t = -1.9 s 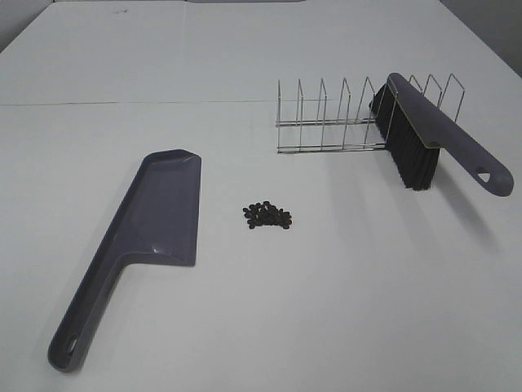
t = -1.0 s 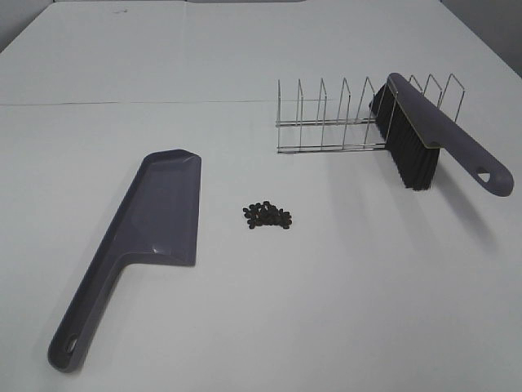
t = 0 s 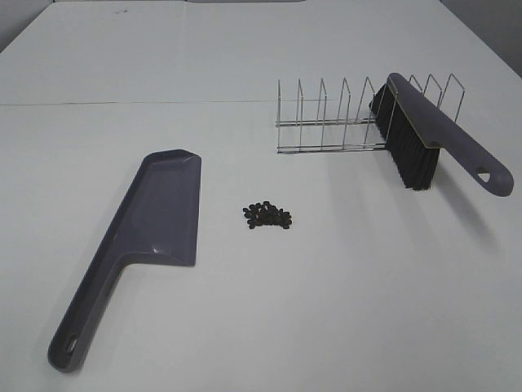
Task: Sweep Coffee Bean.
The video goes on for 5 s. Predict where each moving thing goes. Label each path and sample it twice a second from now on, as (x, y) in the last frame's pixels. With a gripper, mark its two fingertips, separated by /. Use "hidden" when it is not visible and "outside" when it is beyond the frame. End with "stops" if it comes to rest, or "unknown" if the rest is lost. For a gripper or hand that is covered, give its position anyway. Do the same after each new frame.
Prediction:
left gripper: outside outside outside outside outside outside (0, 283)/(80, 288) (30, 284)/(116, 289) (54, 284)/(133, 286) (60, 292)/(134, 293) (80, 291)/(115, 293)

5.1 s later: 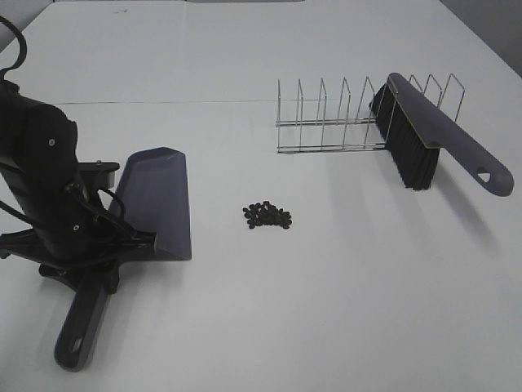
purple-grey dustpan: (135, 238) (132, 238) (128, 221) (136, 216) (138, 218) (134, 225) (133, 228) (132, 228) (133, 228) (140, 230) (147, 233)
left gripper: (82, 291)/(113, 293) (73, 287)/(102, 291) (65, 271)/(95, 275) (72, 266)/(103, 271) (73, 267)/(104, 273) (69, 273)/(100, 278) (69, 275)/(100, 281) (68, 275)/(100, 281) (69, 275)/(100, 281) (75, 278)/(107, 284) (82, 282)/(114, 287)
right gripper: outside outside outside outside outside (418, 115)/(488, 115) (393, 125)/(452, 125) (399, 136)/(446, 131) (411, 139)/(439, 133) (402, 144)/(434, 138) (392, 149)/(429, 142)

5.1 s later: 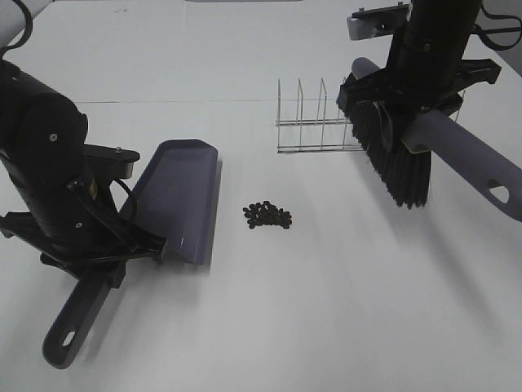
purple-grey dustpan: (149, 234) (156, 246) (167, 238) (169, 238) stops
purple-grey brush with black bristles: (425, 140) (429, 136) (431, 142) (402, 190) (331, 245) (254, 224) (222, 214) (217, 197) (217, 180) (248, 159) (296, 152)
pile of dark coffee beans: (267, 216) (267, 216) (267, 216) (267, 216) (267, 216) hidden (185, 214) stops
left gripper: (84, 283)/(116, 287) (92, 293)/(123, 300) (103, 281)/(132, 290) (104, 280)/(133, 289) (106, 278)/(135, 287) stops
right gripper: (390, 150)/(428, 144) (397, 144)/(433, 139) (399, 152)/(436, 147) (379, 200)/(411, 196) (307, 242)/(339, 238) (233, 222)/(264, 225) (207, 206)/(237, 214) (202, 189)/(234, 197) (200, 172)/(235, 180) (229, 157)/(263, 159) (275, 154)/(310, 151)

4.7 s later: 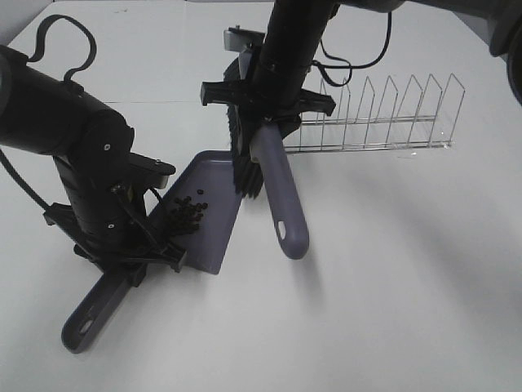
purple-grey brush with black bristles: (263, 152) (313, 153) (389, 183) (455, 194) (478, 191) (466, 178) (464, 171) (458, 159) (451, 145) (444, 132) (448, 129)
right gripper: (242, 153)/(277, 152) (292, 154)/(326, 150) (364, 183)/(399, 177) (433, 200)/(468, 194) (458, 200)/(492, 194) (443, 186)/(477, 180) (441, 178)/(473, 173) (435, 165)/(466, 160) (430, 150)/(459, 146) (424, 136)/(452, 132) (414, 124)/(458, 125)

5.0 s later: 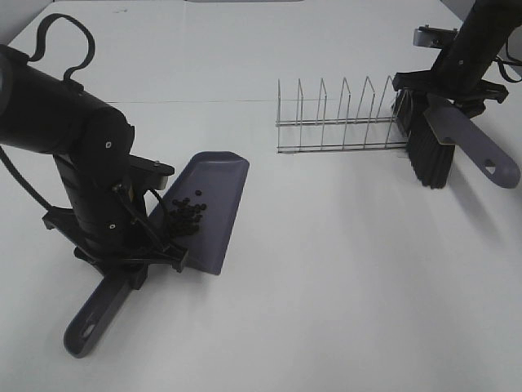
purple-grey dustpan: (171, 238) (171, 238) (174, 231) (187, 215) (196, 209) stops
purple-grey brush with black bristles: (448, 129) (451, 136) stops
pile of dark coffee beans: (184, 217) (184, 217) (184, 211) (196, 198) (203, 193) stops
left gripper: (108, 280)/(136, 289) (108, 280)/(136, 289) (112, 274)/(141, 282) (131, 255)/(158, 262) (140, 247)/(178, 256) (141, 246)/(188, 258) outside outside outside outside outside
right gripper: (414, 124)/(458, 125) (411, 101)/(460, 105) (436, 75)/(494, 83) (486, 105)/(517, 115) outside outside outside outside outside outside outside

